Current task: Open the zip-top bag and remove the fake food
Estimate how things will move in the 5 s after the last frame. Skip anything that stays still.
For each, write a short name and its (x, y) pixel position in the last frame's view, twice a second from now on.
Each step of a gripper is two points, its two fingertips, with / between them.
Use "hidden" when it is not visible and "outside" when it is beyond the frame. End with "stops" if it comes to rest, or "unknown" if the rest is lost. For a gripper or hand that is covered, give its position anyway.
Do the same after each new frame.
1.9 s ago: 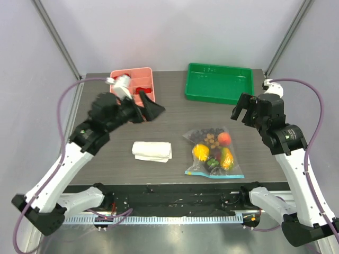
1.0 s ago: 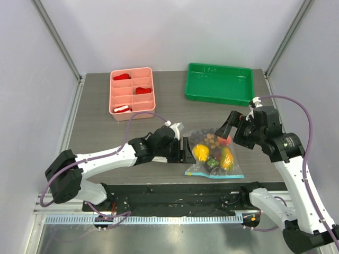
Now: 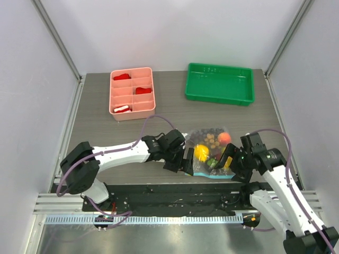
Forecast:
clear zip-top bag of fake food: (213, 152) (214, 152) (217, 152) (218, 148) (218, 145) (218, 144) (214, 144) (212, 145) stops
robot's left gripper: (178, 172)/(193, 174) (190, 173)/(200, 173) (193, 173)/(195, 173) (202, 146)/(202, 146) (208, 152)/(208, 152) (207, 155)/(207, 155) (185, 158)/(193, 158) (166, 146)/(174, 147) (169, 160)/(186, 159) (186, 167)/(201, 161) (190, 165)/(195, 161)
robot's right gripper: (215, 168)/(231, 179) (218, 144)/(237, 150) (218, 146)/(237, 150) (212, 148)/(227, 159) (215, 162)/(217, 171) (217, 159)/(219, 167) (215, 163)/(215, 163) (188, 133)/(188, 133) (207, 108)/(212, 113) (213, 124)/(224, 129) (214, 124)/(225, 129)

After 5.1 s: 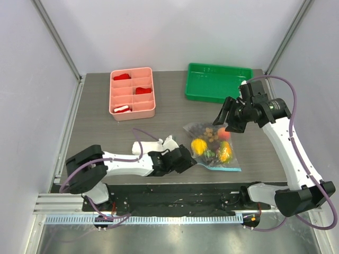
clear zip-top bag of fake food: (212, 146) (211, 144) (197, 140) (197, 147) (195, 155) (197, 155) (202, 146) (189, 140) (189, 146) (190, 150) (185, 152)
robot's left gripper: (190, 164)/(195, 161) (187, 152)/(187, 152) (181, 128)/(181, 129) (190, 125)/(190, 125) (198, 127)/(198, 128) (202, 128)/(202, 128) (208, 121)/(208, 121) (206, 122)/(207, 122) (195, 129)/(195, 129) (192, 133)/(192, 133) (194, 134)/(194, 134)
robot's right gripper: (214, 124)/(225, 129) (213, 127)/(225, 131) (203, 123)/(214, 117) (194, 121)/(201, 107) (199, 129)/(206, 111) (210, 136)/(222, 123) (207, 148)/(220, 136) (194, 146)/(206, 133) (203, 136)/(214, 120) (198, 133)/(200, 114) (190, 141)/(189, 122)

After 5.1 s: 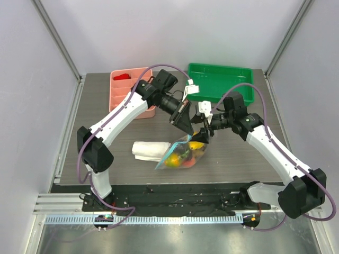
clear zip-top bag of fake food: (183, 152) (188, 148) (190, 149) (191, 148) (190, 147) (189, 150) (189, 151) (189, 151) (189, 151) (190, 150) (191, 148)
robot's left gripper: (194, 134)/(194, 134) (186, 126)/(191, 131) (181, 124)/(189, 132) (196, 132)/(198, 134) (198, 131)/(198, 131) (197, 137)/(197, 137) (201, 124)/(204, 127) (204, 125)/(206, 127) (204, 130)/(204, 130) (202, 131)/(202, 131) (200, 132)/(200, 132)
robot's right gripper: (188, 138)/(188, 124) (190, 135)/(190, 135) (194, 136)/(194, 136) (197, 136)/(197, 136) (194, 142)/(203, 127) (198, 137)/(199, 134) (198, 135)/(198, 135) (198, 134)/(198, 134) (199, 133)/(199, 133) (201, 134)/(201, 134) (203, 132)/(203, 132)

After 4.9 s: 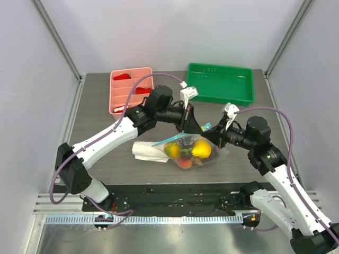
clear zip-top bag of fake food: (191, 149) (195, 145) (193, 143) (189, 144) (186, 149) (185, 149) (185, 148) (189, 146) (201, 141) (207, 142) (208, 142)
robot's left gripper: (202, 131)/(202, 131) (178, 139)/(178, 139) (163, 148)/(163, 148) (162, 135)/(173, 140) (180, 129)/(183, 130) (181, 133)/(182, 133) (184, 135)/(184, 135) (189, 129)/(189, 129) (197, 116)/(197, 116) (199, 123)/(200, 123) (193, 134)/(193, 134)
robot's right gripper: (202, 132)/(202, 132) (208, 128)/(208, 128) (208, 124)/(208, 124) (202, 125)/(202, 125) (197, 131)/(197, 131) (197, 130)/(197, 130) (198, 130)/(198, 130) (198, 125)/(205, 116) (214, 112)/(229, 113) (227, 122)/(242, 135) (237, 136)/(241, 142)

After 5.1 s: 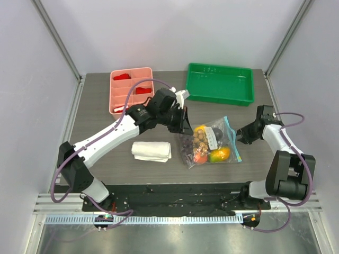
clear zip-top bag of fake food: (208, 142) (208, 142) (205, 143) (200, 146) (202, 144) (203, 143) (203, 143) (210, 138) (215, 130) (198, 134) (196, 134)
robot's left gripper: (193, 134)/(193, 134) (195, 135)/(198, 135) (200, 132)/(207, 132) (200, 129)/(210, 129) (200, 131)/(210, 131) (197, 134)/(207, 134) (196, 134)/(206, 134) (196, 134)/(206, 134) (199, 130)/(208, 130) (180, 119)/(190, 118) (180, 126)/(186, 124)
robot's right gripper: (237, 136)/(239, 140) (230, 135)/(231, 138) (219, 132)/(219, 133) (209, 128)/(209, 128) (215, 131)/(216, 132) (232, 139)/(236, 144) (226, 145)/(231, 152) (231, 138)/(231, 138) (222, 124)/(222, 124) (195, 130)/(195, 130) (196, 130)/(196, 130)

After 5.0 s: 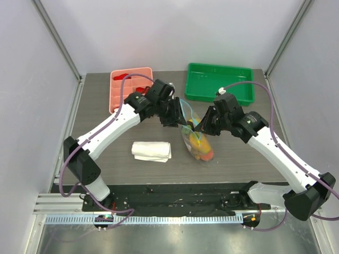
clear zip-top bag of fake food: (196, 134) (198, 135) (199, 136) (200, 136) (198, 134) (189, 133) (184, 133) (186, 134) (192, 135) (191, 138) (191, 141)
robot's left gripper: (180, 126)/(186, 124) (186, 125)/(190, 123) (188, 126)/(188, 126) (190, 126)/(190, 126) (188, 128)/(188, 128) (187, 122)/(187, 122) (175, 124)/(184, 123) (177, 122)/(177, 122) (185, 121)/(185, 121) (186, 121)/(186, 121) (185, 125)/(185, 125)
robot's right gripper: (196, 130)/(196, 130) (198, 131)/(198, 131) (194, 123)/(202, 124) (193, 122)/(200, 123) (207, 122)/(207, 122) (201, 119)/(201, 119) (194, 121)/(194, 121) (194, 122)/(197, 122) (196, 110)/(201, 110) (187, 133)/(197, 133) (186, 145)/(198, 144)

